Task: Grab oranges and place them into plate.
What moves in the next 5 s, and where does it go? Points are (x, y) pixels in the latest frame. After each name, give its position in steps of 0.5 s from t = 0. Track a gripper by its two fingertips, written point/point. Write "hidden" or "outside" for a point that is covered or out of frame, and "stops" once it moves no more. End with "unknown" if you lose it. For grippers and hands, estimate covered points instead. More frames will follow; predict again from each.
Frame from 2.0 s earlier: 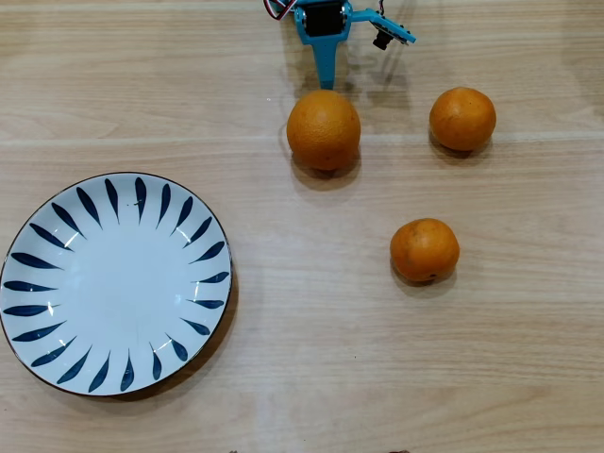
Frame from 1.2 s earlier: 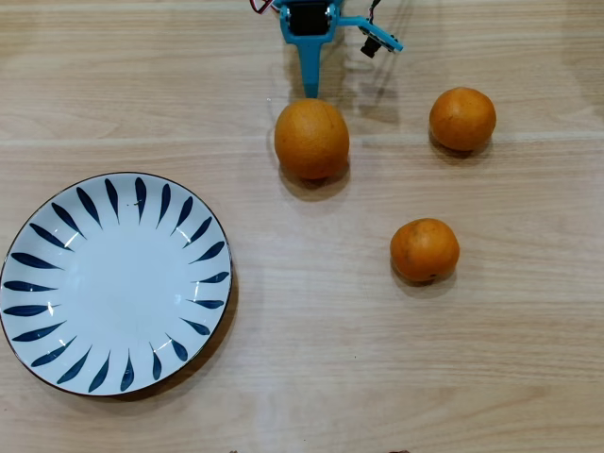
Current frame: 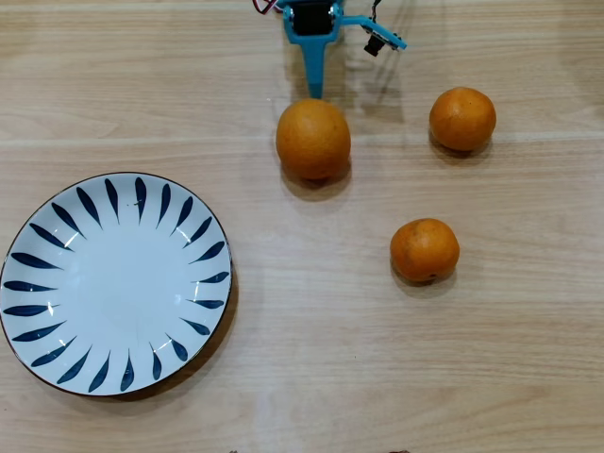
large orange: (313, 139) (309, 126) stops
gripper: (313, 106)/(313, 106) (312, 43)/(312, 43) (319, 27)/(319, 27) (324, 53)/(324, 53) (339, 55)/(339, 55) (339, 60)/(282, 71) (352, 68)/(266, 90) (351, 96)/(272, 111) (356, 124)/(281, 137) (354, 131)/(280, 143) (347, 126)/(274, 136)

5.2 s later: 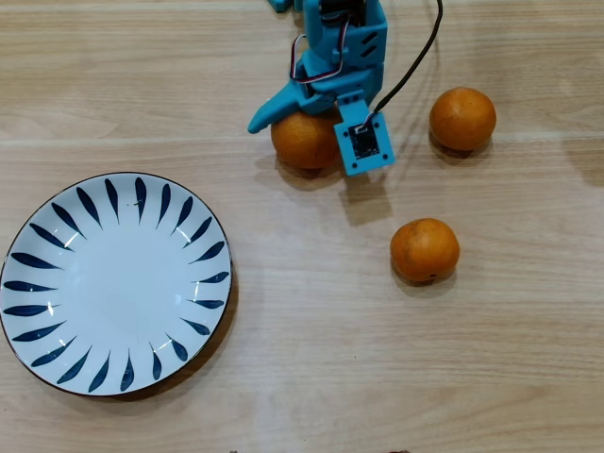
large orange: (309, 129) (312, 131) (333, 129) (275, 117) (195, 186) (128, 240) (71, 256) (63, 256) (60, 253) stops
gripper: (346, 126)/(273, 136) (344, 131)/(299, 136) (356, 133)/(308, 144) (299, 129)/(241, 133) (229, 208)/(168, 206) (167, 265)/(111, 261) (181, 264)/(96, 259) (288, 177)/(259, 179) (438, 155)/(414, 161) (486, 186)/(430, 204) (476, 222)/(417, 237)

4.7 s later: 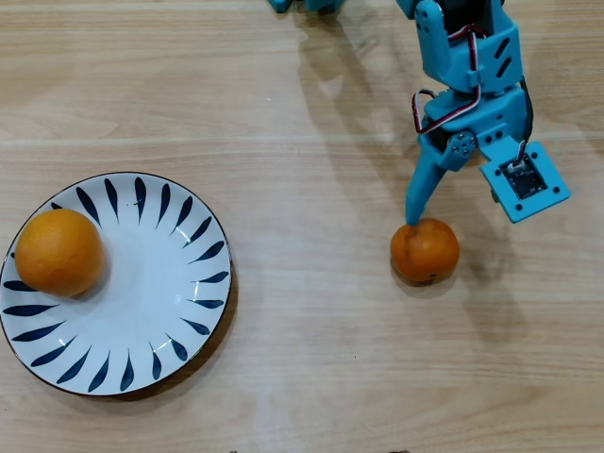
small flattened orange: (425, 250) (425, 250) (425, 254) (426, 256) (428, 251) (428, 246) (398, 213) (262, 191) (211, 199) (186, 213) (161, 226)
gripper: (492, 206)/(432, 224) (477, 229)/(417, 245) (452, 241)/(392, 256) (450, 266)/(390, 279) (452, 265)/(396, 277) (455, 263)/(415, 272) (440, 233)/(397, 242) (289, 209)/(243, 212) (196, 216)/(151, 217) (189, 227)/(129, 228) (228, 195)/(167, 202)

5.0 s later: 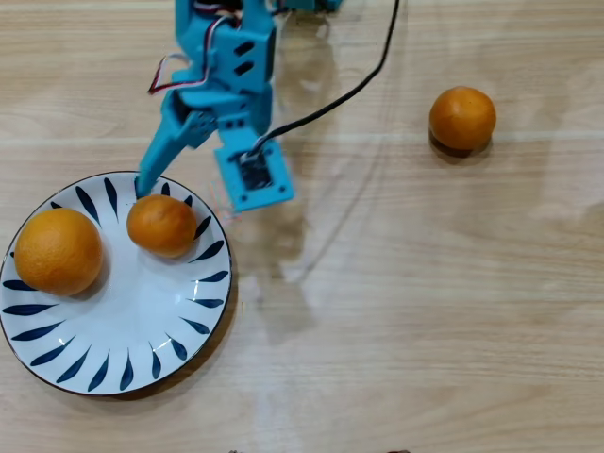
small round orange: (462, 119) (462, 119) (462, 119) (462, 119) (462, 119) (462, 119) (462, 119) (463, 120) (464, 121) (352, 180) (240, 238)
gripper: (228, 195)/(167, 202) (375, 93)/(341, 105) (429, 78)/(394, 91) (471, 85)/(438, 101) (480, 75)/(446, 90) (497, 77)/(445, 105) (504, 118)/(453, 144) (485, 121)/(436, 144) (484, 124)/(450, 139) (466, 177)/(433, 197) (284, 258)/(236, 263)

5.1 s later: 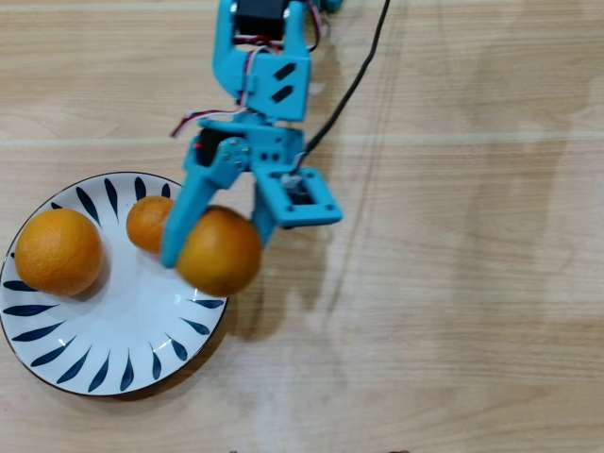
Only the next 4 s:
small round orange: (218, 250) (63, 289) (68, 298) (83, 320) (98, 343) stops
gripper: (244, 275)/(192, 276) (79, 322)/(21, 305) (83, 330)/(29, 313) (135, 332)/(54, 310) (177, 254)/(174, 253) (316, 134)/(316, 133) (323, 109)/(323, 109) stops

